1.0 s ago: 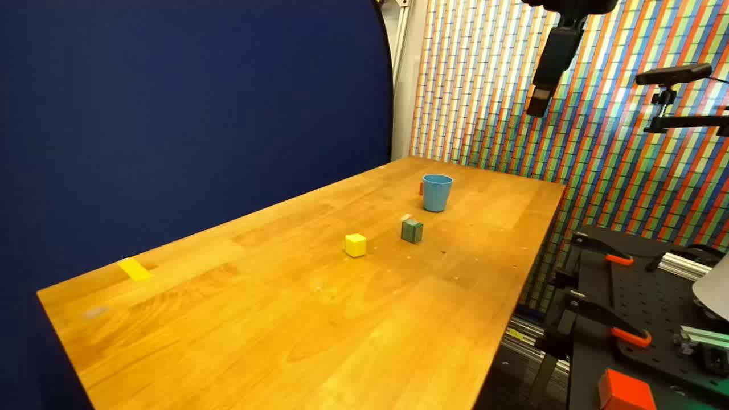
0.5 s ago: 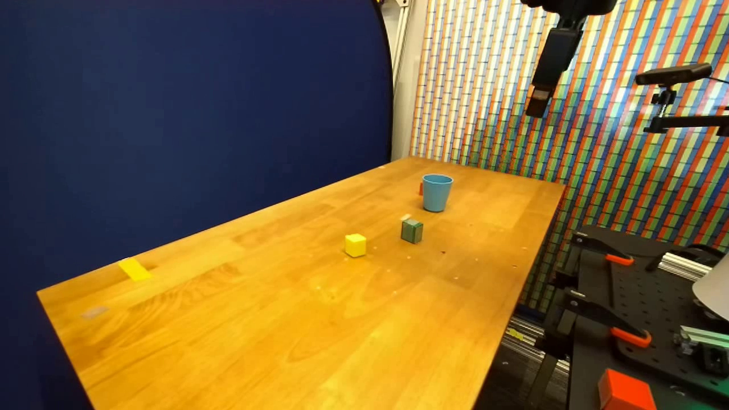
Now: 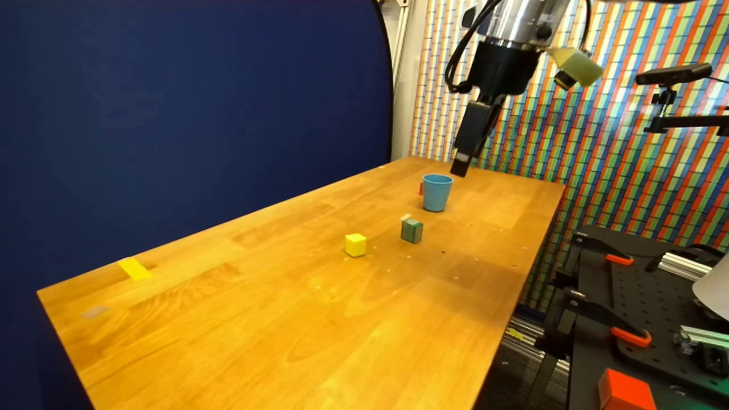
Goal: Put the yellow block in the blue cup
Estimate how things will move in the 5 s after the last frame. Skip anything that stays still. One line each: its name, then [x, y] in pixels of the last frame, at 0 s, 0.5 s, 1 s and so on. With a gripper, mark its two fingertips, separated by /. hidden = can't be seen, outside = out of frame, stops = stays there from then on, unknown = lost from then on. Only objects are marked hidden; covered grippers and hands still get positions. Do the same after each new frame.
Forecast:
yellow block: [355, 245] [355, 245] [355, 245] [355, 245] [356, 245] [363, 250] [368, 250] [382, 212] [407, 165] hidden hidden
gripper: [471, 155]/[458, 173] [421, 204]/[406, 223] [371, 240]/[353, 261] [339, 251]/[326, 265] [350, 228]/[335, 243] [377, 231]/[355, 252] [376, 246]/[361, 261] [385, 215]/[376, 223] [411, 159]/[401, 164] [441, 147]/[430, 152] [460, 148]/[436, 160]

